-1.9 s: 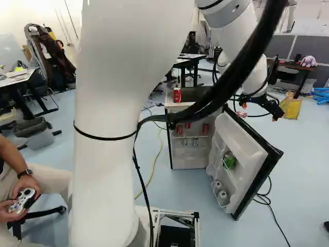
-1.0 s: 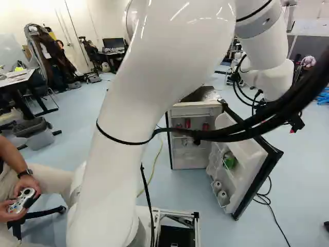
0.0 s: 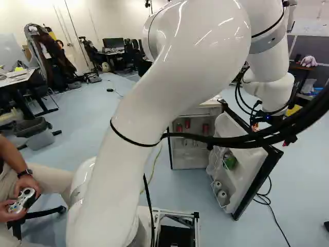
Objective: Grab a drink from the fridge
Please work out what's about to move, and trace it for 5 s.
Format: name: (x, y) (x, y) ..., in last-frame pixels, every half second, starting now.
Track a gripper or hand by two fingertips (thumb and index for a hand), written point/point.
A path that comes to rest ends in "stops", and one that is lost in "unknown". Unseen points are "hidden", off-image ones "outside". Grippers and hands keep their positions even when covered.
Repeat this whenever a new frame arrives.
black mini fridge door: (241, 161) (235, 161) (229, 161) (223, 161) (214, 161) (208, 159) (205, 157) (203, 155) (202, 152) (200, 150) (200, 147)
robot gripper: (254, 130)/(284, 146) (249, 132)/(278, 150) (243, 135)/(271, 154) (238, 138)/(265, 158) (231, 140)/(258, 160) (223, 141)/(249, 160) (215, 141)/(239, 159) (206, 141)/(230, 158) (197, 141)/(220, 156) (189, 138)/(212, 152) (183, 135)/(205, 146)

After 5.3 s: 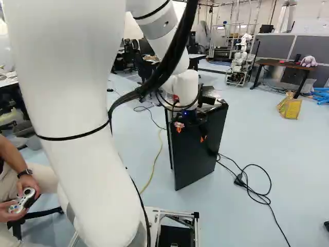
black mini fridge door: (199, 146) (198, 144) (197, 143) (196, 142) (196, 142) (196, 142) (196, 141) stops
robot gripper: (179, 132)/(201, 142) (175, 129)/(197, 137) (175, 128)/(197, 135) (176, 126)/(197, 133) (177, 125)/(198, 132) (178, 124)/(199, 131) (178, 123)/(199, 129) (177, 121)/(198, 127) (176, 119)/(197, 125) (175, 118)/(196, 123) (173, 116)/(194, 122)

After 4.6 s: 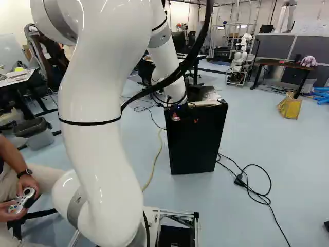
robot gripper: (174, 117)/(195, 123) (173, 116)/(193, 122) (172, 116)/(192, 121) (171, 116)/(192, 121) (170, 116)/(191, 122) (169, 113)/(190, 119) (167, 107)/(188, 111) (166, 101)/(186, 103) (167, 96)/(188, 97) (168, 94)/(188, 93) (168, 94)/(188, 95)

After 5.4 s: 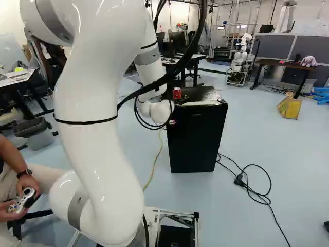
robot gripper: (168, 96)/(188, 96) (168, 95)/(187, 95) (169, 94)/(187, 94) (169, 93)/(187, 93) (169, 93)/(187, 93) (171, 93)/(185, 93) (172, 94)/(182, 94) (172, 91)/(181, 91) (172, 89)/(181, 89) (171, 89)/(181, 89) (168, 89)/(178, 89)
hand on the left: (16, 202)/(27, 210) (17, 202)/(27, 210) (17, 202)/(27, 210) (15, 205)/(26, 210) (13, 207)/(26, 210) (13, 207)/(26, 210) (13, 207)/(26, 210) (13, 207)/(26, 210) (16, 208)/(27, 210) (21, 212)/(28, 214) (19, 207)/(25, 211)
hand on the right: (20, 196)/(35, 198) (20, 196)/(35, 198) (20, 196)/(35, 198) (20, 196)/(35, 198) (20, 196)/(35, 198) (20, 196)/(35, 198) (19, 196)/(35, 198) (19, 196)/(35, 198) (19, 196)/(35, 198) (27, 199)/(38, 201) (24, 195)/(34, 197)

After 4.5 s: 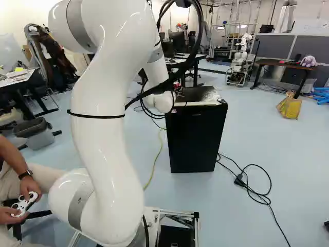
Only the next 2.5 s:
red soda can: (176, 90) (173, 91) (168, 93) (162, 99) (157, 106) (153, 113)
silver game controller: (25, 204) (22, 200) (16, 197) (4, 196) hidden hidden
robot gripper: (171, 89)/(181, 89) (168, 89)/(178, 89) (164, 92)/(174, 92) (157, 98)/(168, 98) (152, 105)/(164, 105) (148, 112)/(160, 112)
hand on the left: (21, 212)/(28, 214) (19, 207)/(25, 211) (18, 204)/(23, 208) outside outside outside
hand on the right: (27, 199)/(38, 201) (24, 195)/(34, 197) (17, 192)/(27, 194) (4, 192)/(13, 193) outside outside

